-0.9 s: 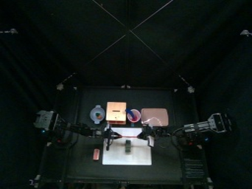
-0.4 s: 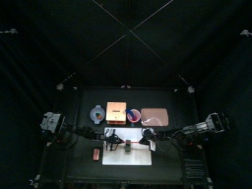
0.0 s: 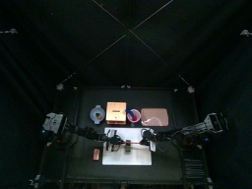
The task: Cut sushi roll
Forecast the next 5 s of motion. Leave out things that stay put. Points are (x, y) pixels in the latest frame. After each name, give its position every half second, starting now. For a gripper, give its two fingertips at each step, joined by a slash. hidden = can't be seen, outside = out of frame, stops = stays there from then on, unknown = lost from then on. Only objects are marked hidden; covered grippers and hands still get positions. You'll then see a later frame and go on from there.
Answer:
red plastic knife: (132, 143) (132, 143) (132, 142) (131, 138) (131, 138) (132, 141) (131, 143) (131, 143) (131, 141) (132, 142) (132, 145)
dark green sushi piece: (128, 142) (128, 142) (128, 141) (129, 135) stops
dark green sushi piece: (128, 145) (128, 145) (128, 144) (128, 142) (128, 141) (128, 141) (128, 141) (128, 141) stops
robot's left gripper: (124, 142)/(124, 144) (124, 142)/(124, 143) (124, 141)/(124, 143) (123, 136)/(123, 138) (123, 136)/(123, 138) (122, 144)/(122, 145) (122, 144)/(122, 146) (122, 145)/(121, 146) (122, 142)/(122, 144) (122, 145)/(121, 147) (121, 148)/(120, 150)
robot's right gripper: (140, 145)/(140, 144) (140, 144)/(140, 142) (140, 143)/(140, 142) (140, 139)/(140, 138) (140, 140)/(140, 139) (140, 143)/(140, 142) (140, 142)/(140, 141) (140, 144)/(140, 143) (140, 142)/(140, 141) (141, 144)/(141, 143) (141, 146)/(141, 145)

